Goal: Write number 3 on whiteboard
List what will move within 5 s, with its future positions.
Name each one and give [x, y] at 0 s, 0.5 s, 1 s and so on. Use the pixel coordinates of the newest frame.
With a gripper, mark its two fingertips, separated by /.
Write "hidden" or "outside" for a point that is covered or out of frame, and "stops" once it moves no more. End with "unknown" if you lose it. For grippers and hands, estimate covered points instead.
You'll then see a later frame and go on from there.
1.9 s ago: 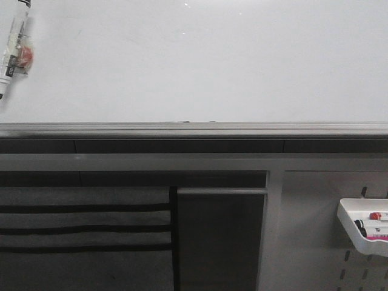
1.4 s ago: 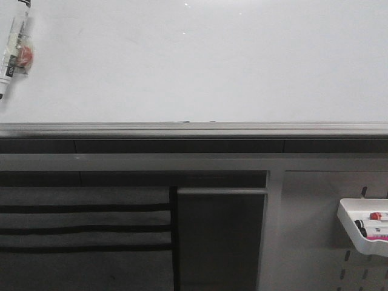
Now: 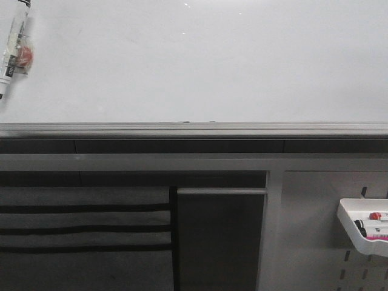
white marker with taped red magnet: [15, 47] [15, 47] [15, 47] [15, 47] [15, 47] [15, 46] [15, 46] [15, 46] [10, 37] [12, 28] [36, 38]
left gripper: outside outside outside outside outside outside [16, 69]/[4, 70] [25, 77]/[7, 75] [22, 76]/[5, 73] outside outside

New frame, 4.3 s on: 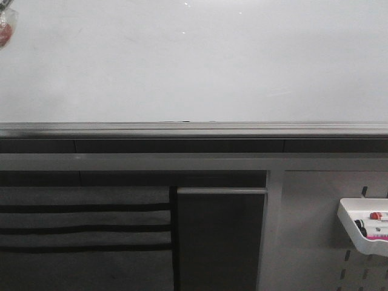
white marker with taped red magnet: [2, 24] [26, 34] [50, 44] [74, 55] [75, 53] [122, 43] [283, 5] [260, 12] [237, 20] [231, 34] [244, 63]
left gripper: outside outside outside [33, 114]/[24, 58] [32, 114]/[28, 56] [25, 116]/[42, 52] outside outside outside outside outside
right gripper: outside outside outside [88, 25]/[138, 39] [107, 32]/[128, 38] [110, 35]/[130, 41] outside outside outside [228, 31]/[243, 34] [241, 59]/[257, 62]

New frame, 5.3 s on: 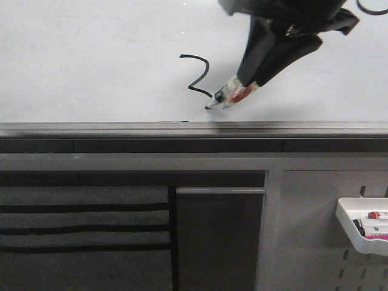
white marker with taped red magnet: [246, 83] [265, 53] [284, 23] [272, 7] [229, 28] [220, 32] [221, 30] [190, 22] [67, 19] [29, 41] [26, 54]
left gripper: outside outside outside outside [121, 68]/[130, 22] [143, 72]/[149, 28] [169, 78]/[172, 35] [162, 71]/[156, 37] [65, 58]/[49, 48] [34, 77]/[15, 74] [38, 89]/[12, 88]
right gripper: [242, 80]/[258, 82] [277, 50]/[292, 51] [313, 21]/[327, 20] [307, 6]/[320, 5] [257, 35]/[269, 27] [246, 40]/[258, 31] [246, 37]/[258, 29] outside [381, 13]/[387, 7] [380, 16]/[387, 10] [378, 16]/[387, 11]

